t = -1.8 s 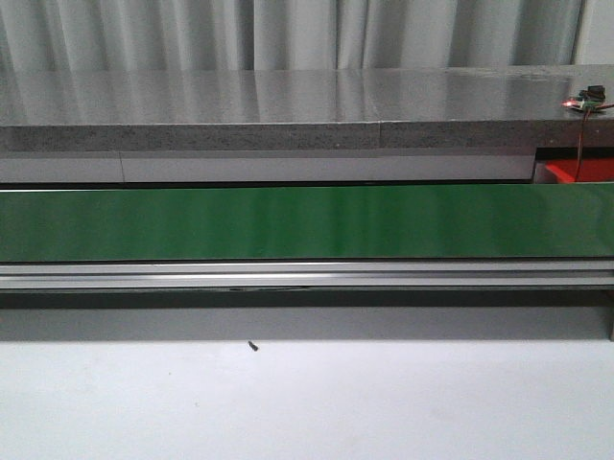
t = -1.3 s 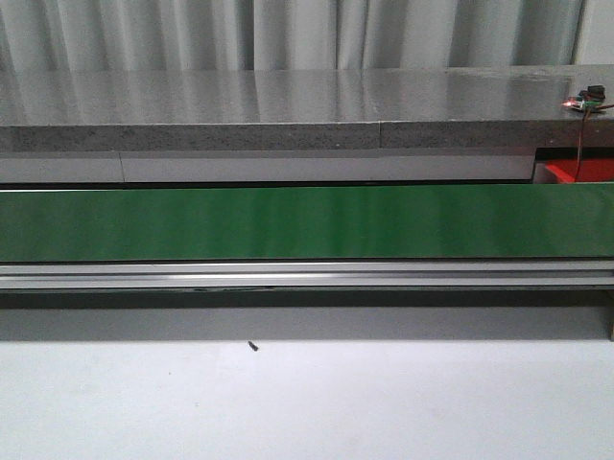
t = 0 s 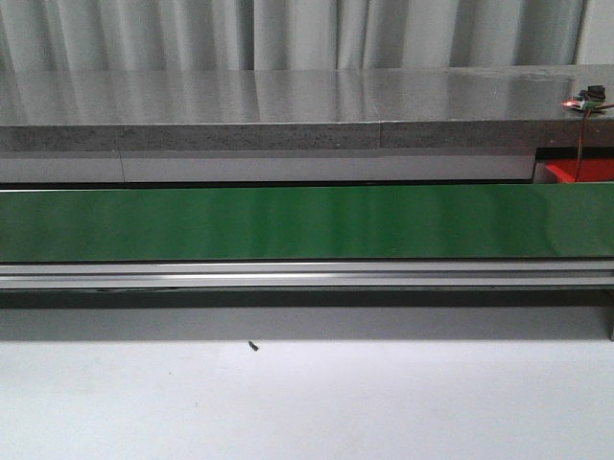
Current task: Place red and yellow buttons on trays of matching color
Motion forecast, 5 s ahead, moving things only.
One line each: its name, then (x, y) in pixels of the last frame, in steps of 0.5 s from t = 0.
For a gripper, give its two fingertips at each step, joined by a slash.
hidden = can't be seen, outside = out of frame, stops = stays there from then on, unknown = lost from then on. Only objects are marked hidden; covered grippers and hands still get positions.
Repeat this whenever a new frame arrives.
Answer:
yellow push button: hidden hidden hidden hidden (2, 227) (9, 212) (30, 199) (64, 199) (102, 198) (137, 198) (167, 197)

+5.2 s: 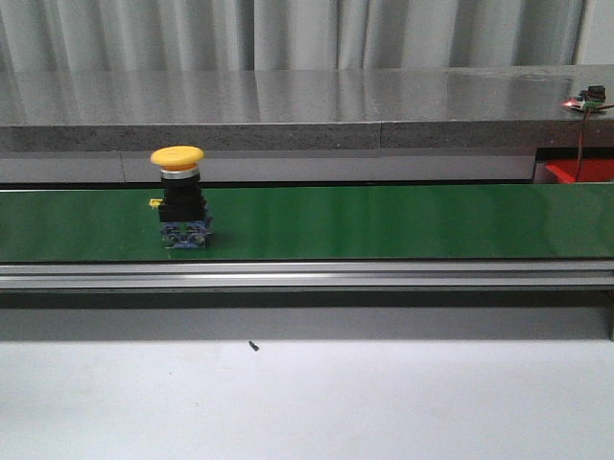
yellow push button: (181, 197) (217, 197) (256, 196) (295, 196) (329, 196) (364, 195) (400, 195) (432, 194) (483, 175) (604, 103) hidden
red push button: hidden hidden hidden (6, 204) (19, 191) (49, 190) (80, 189) (111, 189) (143, 189) (174, 188) (205, 188)
robot's right gripper: outside outside outside outside outside (551, 23)/outside (421, 93)/(497, 98) (403, 166)/(469, 167) (438, 172)/(482, 171) outside outside

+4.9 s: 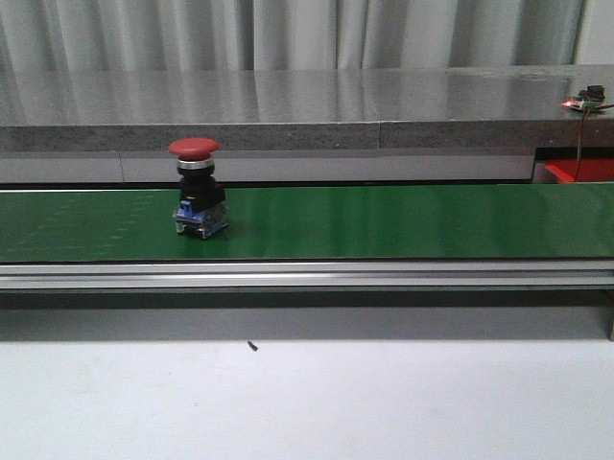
red push button: (199, 188) (228, 187) (255, 187) (285, 187) (318, 187) (348, 186) (380, 186) (408, 187) (485, 151) hidden hidden
robot's right gripper: outside outside outside outside outside (502, 130)/(550, 121) (424, 175)/(463, 161) (388, 186)/(423, 176) (424, 154)/(453, 148) (610, 107)/outside outside

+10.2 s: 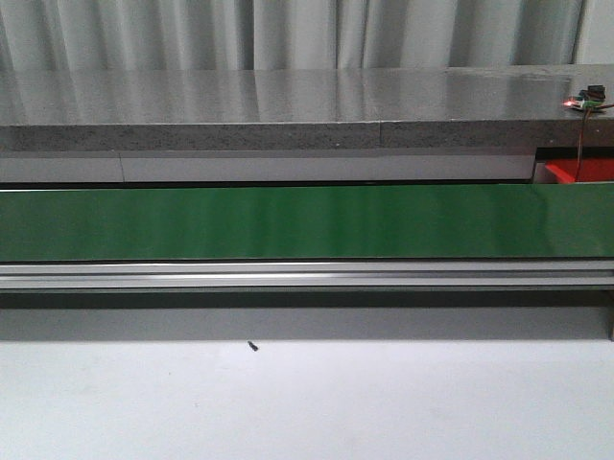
red push button: hidden hidden hidden hidden hidden hidden hidden hidden hidden (10, 189) (32, 188)

